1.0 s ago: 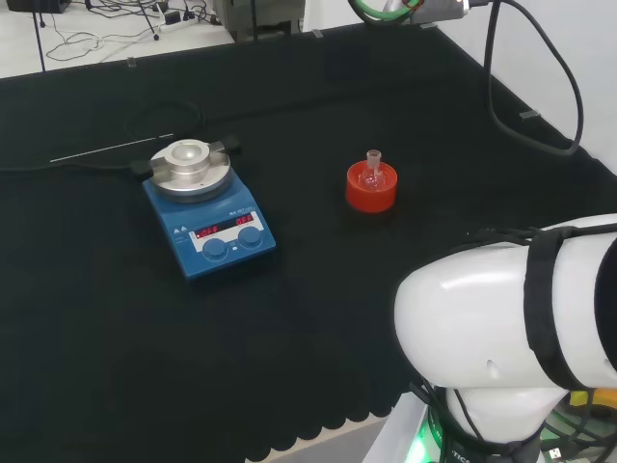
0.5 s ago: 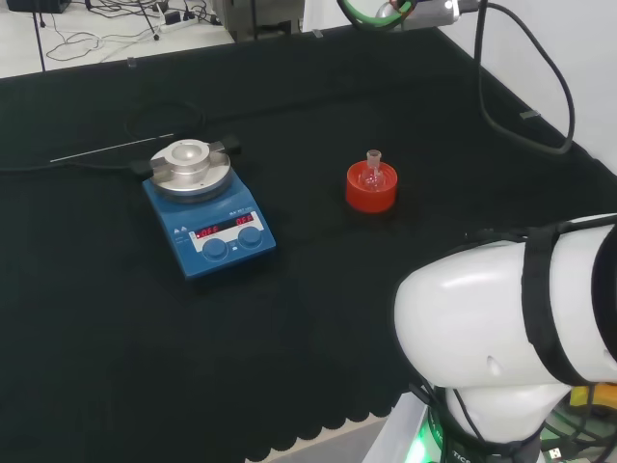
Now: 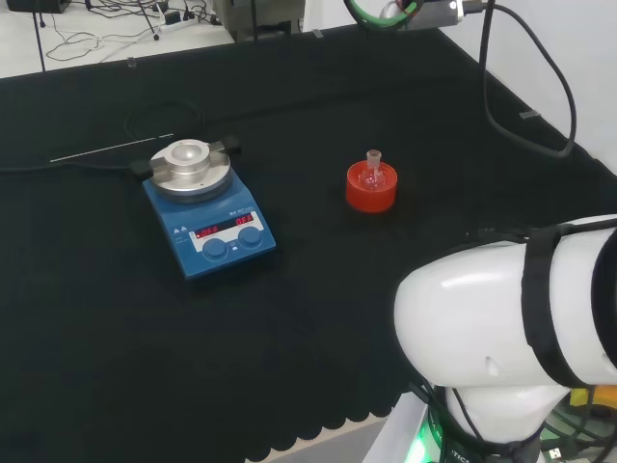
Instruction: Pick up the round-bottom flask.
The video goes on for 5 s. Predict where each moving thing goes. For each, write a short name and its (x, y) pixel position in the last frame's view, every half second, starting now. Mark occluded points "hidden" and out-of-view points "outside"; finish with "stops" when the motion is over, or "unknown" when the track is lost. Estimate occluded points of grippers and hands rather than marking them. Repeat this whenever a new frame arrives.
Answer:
robot's hand: outside outside (361, 32) (378, 82) (384, 109) (378, 115) (386, 143) (383, 143) (382, 146) (379, 150) (375, 152)

